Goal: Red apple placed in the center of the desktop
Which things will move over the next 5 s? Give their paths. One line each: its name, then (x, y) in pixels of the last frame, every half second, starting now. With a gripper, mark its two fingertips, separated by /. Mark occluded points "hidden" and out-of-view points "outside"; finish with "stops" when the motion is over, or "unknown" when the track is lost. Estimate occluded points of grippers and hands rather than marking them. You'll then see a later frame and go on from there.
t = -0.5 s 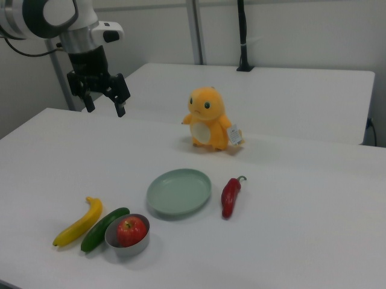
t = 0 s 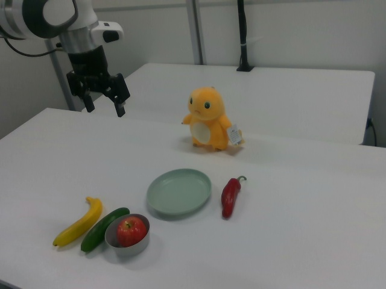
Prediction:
red apple: (131, 232) (131, 232) (131, 232) (131, 232) (131, 232) (131, 232) (131, 232) (132, 232) (132, 230) (132, 229) (129, 217)
gripper: (120, 115)/(92, 111) (120, 115)/(92, 111) (114, 131)/(84, 128) (105, 155)/(71, 152) (106, 175)/(69, 174) (126, 203)/(91, 208) (142, 216)/(110, 226) (143, 221)/(110, 231) (146, 224)/(114, 235) (143, 229)/(119, 237) (143, 219)/(119, 227)

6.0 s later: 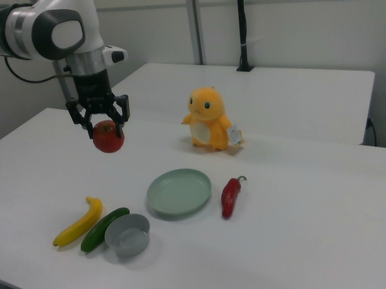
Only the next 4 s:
red apple: (108, 136) (119, 146) (130, 157) (137, 165) (139, 168) stops
gripper: (119, 136)/(94, 138) (131, 135)/(112, 133) (141, 154)/(124, 152) (142, 168)/(126, 166) (144, 169)/(126, 168) (146, 160)/(123, 159) (129, 125)/(105, 122) (115, 107)/(91, 101) (108, 121)/(85, 112)

